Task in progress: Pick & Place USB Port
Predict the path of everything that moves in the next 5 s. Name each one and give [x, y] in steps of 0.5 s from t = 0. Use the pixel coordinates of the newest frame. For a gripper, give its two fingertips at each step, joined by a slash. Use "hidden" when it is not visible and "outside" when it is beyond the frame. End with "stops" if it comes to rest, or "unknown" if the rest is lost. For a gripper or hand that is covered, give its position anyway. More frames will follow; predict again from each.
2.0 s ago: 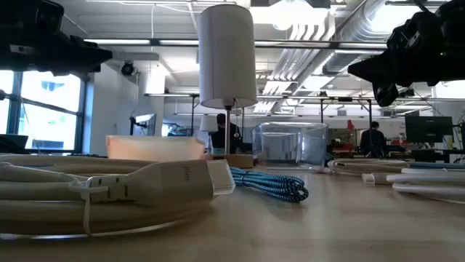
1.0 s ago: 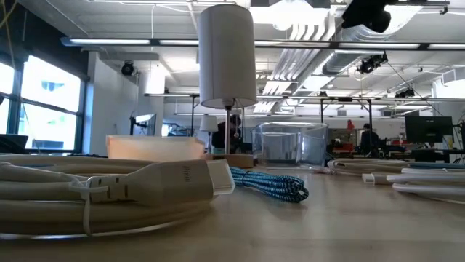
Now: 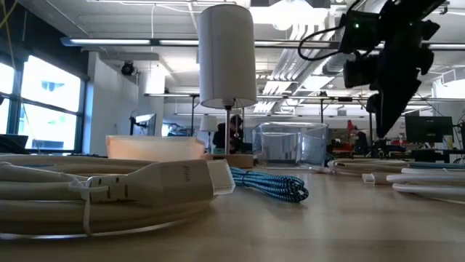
white coiled cable: [367, 167] [367, 167] [367, 167] [366, 166] [365, 148] [332, 64] hidden hidden hidden hidden hidden
robot's right gripper: [385, 130]/[381, 138] [388, 144]/[382, 147] [382, 165]/[373, 162] [377, 180]/[373, 179] [364, 158]/[364, 158] [332, 50]/[332, 51] outside outside outside outside outside

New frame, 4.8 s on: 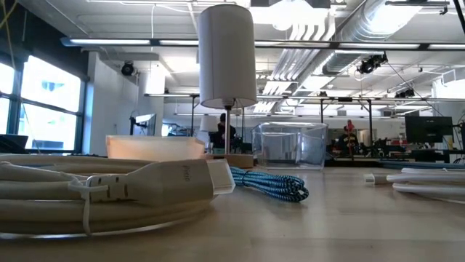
white coiled cable: hidden hidden hidden hidden hidden hidden hidden hidden [140, 15] [145, 54] [151, 73]
robot's left gripper: outside outside outside outside outside outside outside outside [133, 12]/[133, 12] [131, 55]/[131, 55] [141, 81]/[141, 82]

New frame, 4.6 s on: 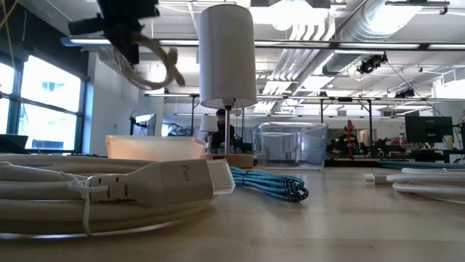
white coiled cable: [147, 63] [152, 75] [155, 93] [159, 110] [155, 118] [155, 119] [156, 122] [157, 135] hidden hidden hidden
robot's left gripper: [136, 65]/[136, 65] [144, 82]/[144, 82] [145, 92]/[145, 92] [150, 109]/[149, 109] [151, 115]/[148, 116] [158, 112]/[154, 113] [159, 115]/[156, 116] [165, 103]/[155, 108] [173, 98]/[162, 102] [149, 47]/[128, 31] [153, 66]/[129, 62]

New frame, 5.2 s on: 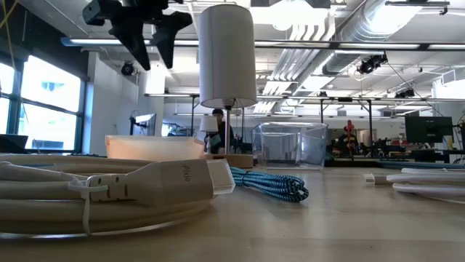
blue braided cable bundle: hidden hidden hidden hidden hidden hidden [185, 106] [233, 4] hidden hidden hidden
robot's left gripper: [169, 67]/[149, 68] [168, 75]/[141, 77] [188, 113]/[160, 114] [195, 147]/[167, 147] [184, 173]/[156, 171] [175, 176]/[173, 176] [185, 106]/[183, 105] outside outside outside outside

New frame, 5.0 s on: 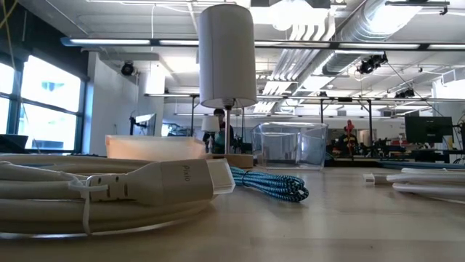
blue braided cable bundle: hidden hidden hidden hidden hidden hidden [307, 28] [315, 54] [305, 73] [294, 92] [290, 112]
robot's right gripper: outside outside outside outside outside outside [308, 31]/[308, 32] [323, 55]/[324, 55] [303, 50]/[303, 51] [295, 93]/[295, 93] [289, 94]/[297, 101]

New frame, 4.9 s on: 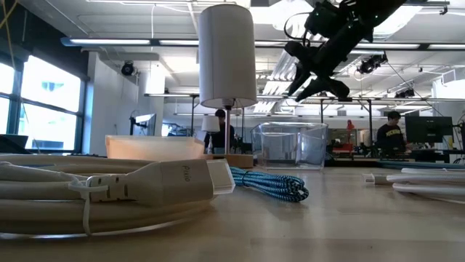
blue braided cable bundle: [291, 99] [287, 163] stops
robot's right gripper: [290, 95]/[296, 100] [272, 59]/[276, 76] [332, 12]/[327, 35] [399, 27]/[390, 48] [430, 72]/[417, 85] [432, 97]/[420, 105] [419, 99]/[409, 105] [428, 103]/[418, 107] [441, 101]/[430, 107] [441, 98]/[445, 106] outside

